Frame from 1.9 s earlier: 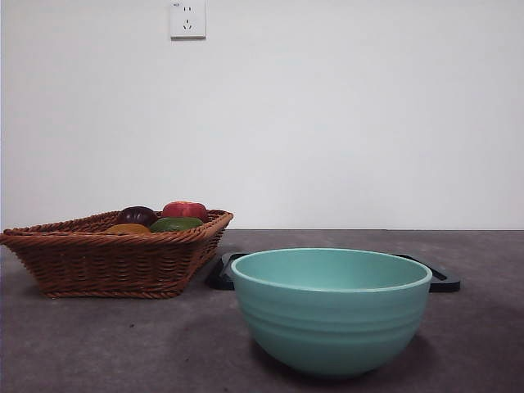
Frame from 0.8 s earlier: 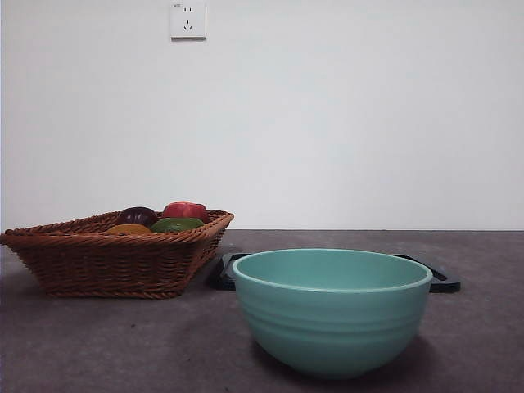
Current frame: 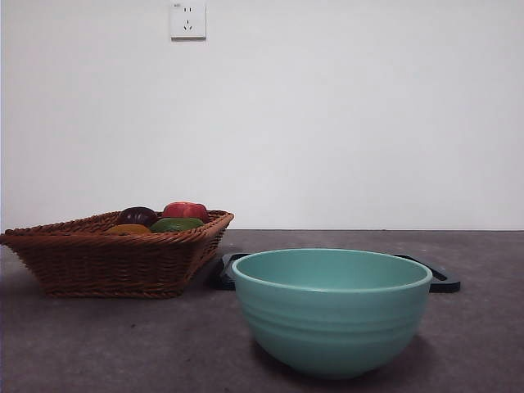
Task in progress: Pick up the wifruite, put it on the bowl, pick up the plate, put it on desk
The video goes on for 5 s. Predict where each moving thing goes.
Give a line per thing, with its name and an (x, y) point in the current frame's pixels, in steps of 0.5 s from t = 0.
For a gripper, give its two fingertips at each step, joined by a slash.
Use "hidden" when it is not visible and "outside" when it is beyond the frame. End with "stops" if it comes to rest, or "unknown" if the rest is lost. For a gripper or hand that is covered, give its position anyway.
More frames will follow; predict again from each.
orange fruit: (128, 247) (128, 247) (128, 247) (128, 247) (128, 247) (128, 247) (128, 247) (121, 214) (122, 87) (201, 23) (266, 91)
left gripper: outside outside outside outside (46, 133)/(131, 114) (81, 206)/(160, 197) (101, 248)/(157, 245) (99, 215)/(150, 218) (97, 83)/(156, 93) outside outside

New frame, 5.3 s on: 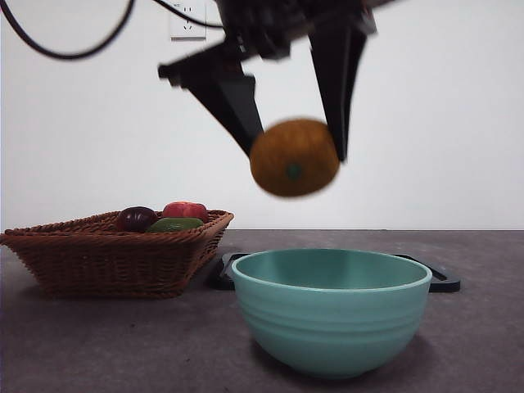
orange fruit: (295, 157) (331, 264) (330, 303) (329, 313) stops
left gripper: (257, 159)/(342, 161) (291, 263)/(382, 279) (288, 299)/(380, 319) (286, 266)/(397, 272) (231, 102)/(333, 93) outside outside outside outside outside outside
right gripper: outside outside outside outside outside outside outside outside (382, 68)/(473, 112) (374, 191)/(471, 200) (371, 259)/(463, 264)

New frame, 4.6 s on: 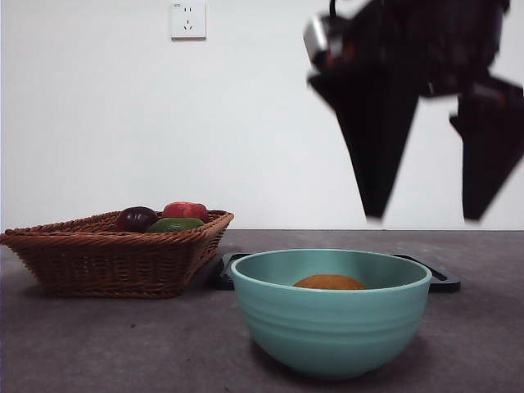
teal bowl: (332, 311) (332, 311) (327, 311) (331, 258) (323, 232) (325, 247) stops
right gripper: (374, 218)/(472, 220) (369, 270)/(460, 276) (377, 297)/(416, 301) (386, 248)/(394, 250) (367, 225)/(373, 226) (360, 239)/(369, 241) (385, 93)/(443, 105) outside outside outside outside

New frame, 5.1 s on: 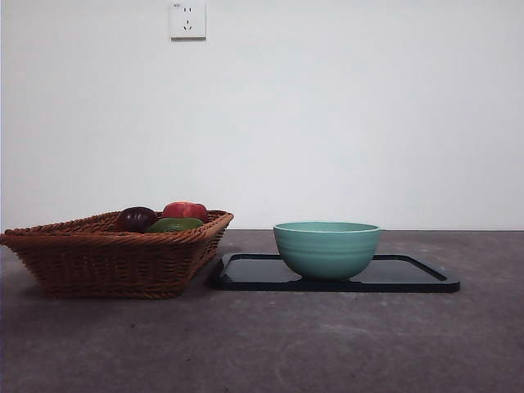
orange fruit: hidden hidden hidden hidden hidden hidden hidden hidden (342, 93) (266, 58) (124, 127)
left gripper: outside (208, 30)/(294, 0) (255, 127)/(346, 106) (278, 190)/(355, 175) (293, 205)/(371, 190) (289, 230)/(362, 224) (300, 237)/(355, 235) (311, 165)/(359, 159) (319, 97)/(367, 84) (240, 57)/(294, 50) (97, 120)/(156, 125)

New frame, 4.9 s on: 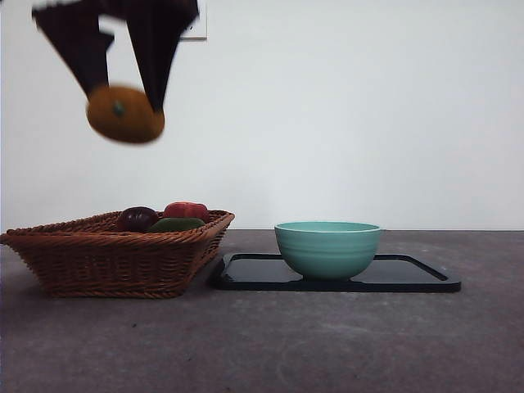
orange fruit: (125, 115) (115, 217) (118, 235) (120, 249) stops
left gripper: (98, 107)/(158, 113) (92, 210)/(143, 213) (90, 224)/(156, 224) (81, 197)/(160, 189) (56, 69)/(136, 46) outside outside outside outside outside outside
right gripper: outside outside outside outside outside outside outside (392, 64)/(486, 111) (345, 149)/(432, 178) (332, 218)/(393, 232) (360, 238)/(378, 242)

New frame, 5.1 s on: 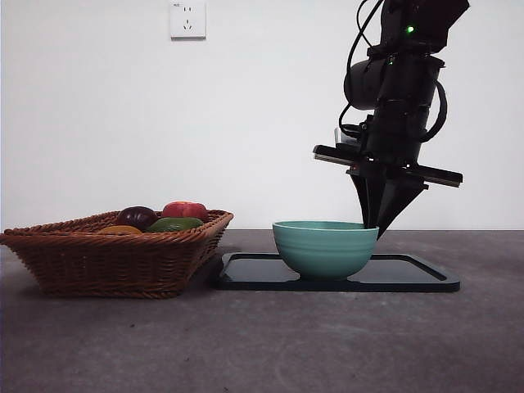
teal bowl: (325, 249) (361, 175) (365, 251) (346, 307) (340, 308) stops
right gripper: (369, 241)/(374, 242) (414, 156)/(419, 157) (420, 223)/(427, 224) (400, 277)/(417, 279) (371, 247)/(449, 253) outside outside outside outside outside outside

